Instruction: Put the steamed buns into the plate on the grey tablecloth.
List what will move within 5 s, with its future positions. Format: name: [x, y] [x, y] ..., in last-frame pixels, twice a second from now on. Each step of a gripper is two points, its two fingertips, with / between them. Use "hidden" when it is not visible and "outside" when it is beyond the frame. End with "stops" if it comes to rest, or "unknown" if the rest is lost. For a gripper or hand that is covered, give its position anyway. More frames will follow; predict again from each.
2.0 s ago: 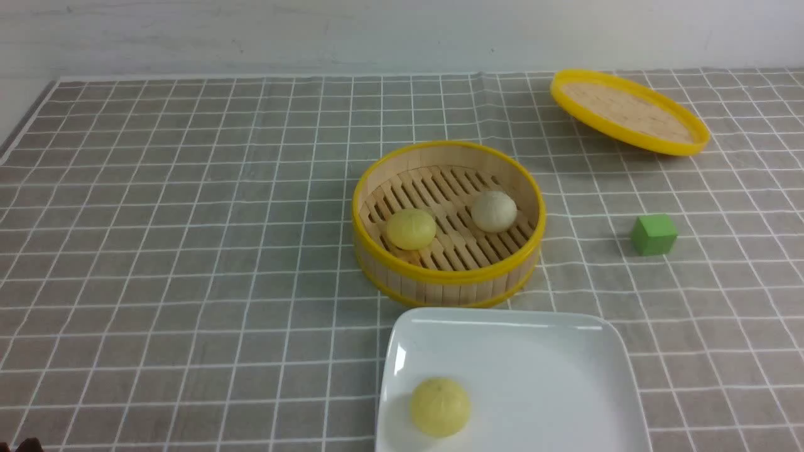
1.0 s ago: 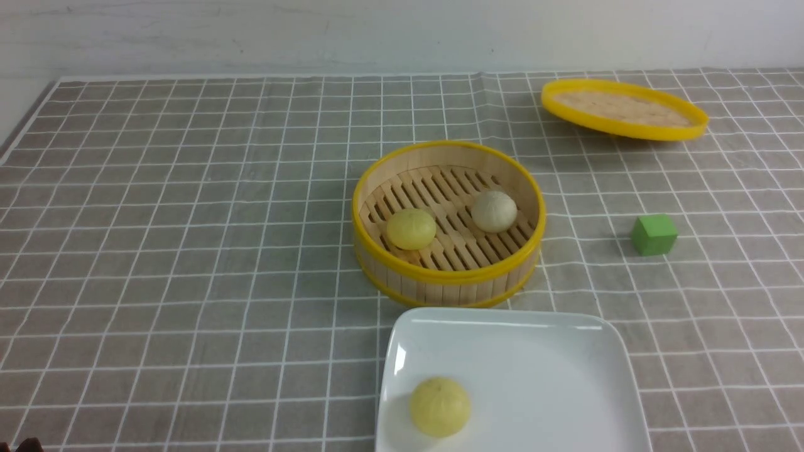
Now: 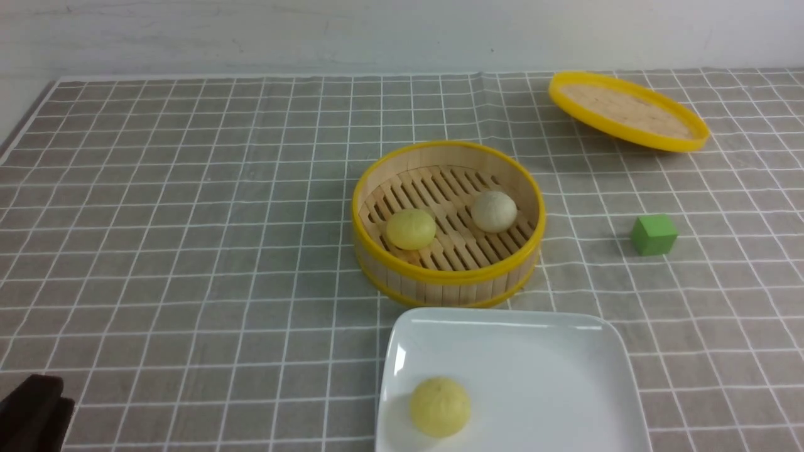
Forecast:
white steamed bun: [494, 211] [494, 211] [494, 211] [494, 211] [494, 211] [494, 211] [497, 203] [523, 203] [572, 356] [554, 423] [554, 423]
robot's left gripper: [60, 405]/[51, 387] outside outside outside/[126, 450] [117, 451]/[127, 447] [114, 447]/[128, 441] [111, 448]/[129, 441] [109, 449]/[130, 440] [103, 448]/[127, 438] [116, 374]/[155, 356] [259, 284]/[294, 273]
robot's right gripper: outside outside [738, 329]/[740, 329] [523, 233]/[544, 227] [515, 208]/[537, 199] [503, 191]/[514, 187] [474, 209]/[502, 195] [525, 125]/[529, 124] [553, 369]/[557, 366] [528, 390]/[570, 365] [774, 299]/[774, 299]

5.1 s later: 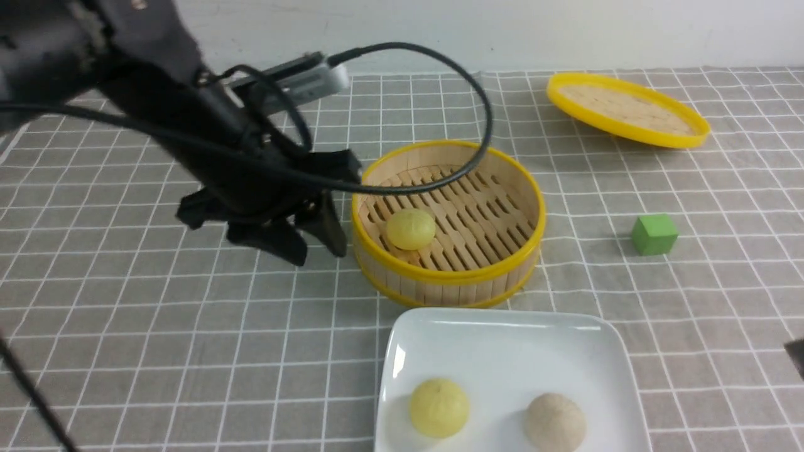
yellow steamed bun: [411, 229] [412, 230] [416, 217] [450, 241] [487, 355] [482, 374] stops
robot's left gripper: [304, 257]/[341, 249] [390, 192]/[433, 198] [403, 226]/[417, 228] [462, 161]/[465, 161] [478, 341]/[494, 343] [471, 291]/[523, 302] [403, 55]/[406, 56] [399, 44]/[400, 45] [405, 48]/[407, 48] outside outside
robot's right gripper: outside outside [799, 384]/[799, 384] outside outside outside outside outside outside outside outside

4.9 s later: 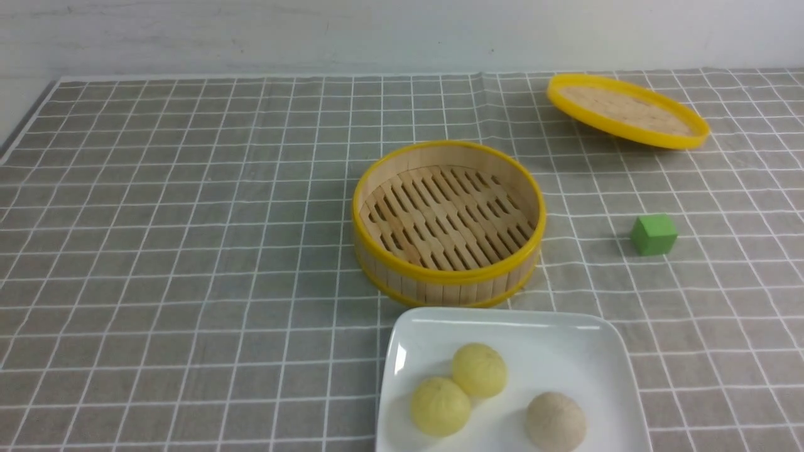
robot's left gripper: outside outside [161, 345]/[164, 345] [150, 359]/[154, 360] [57, 377]/[63, 377] outside outside outside outside stops

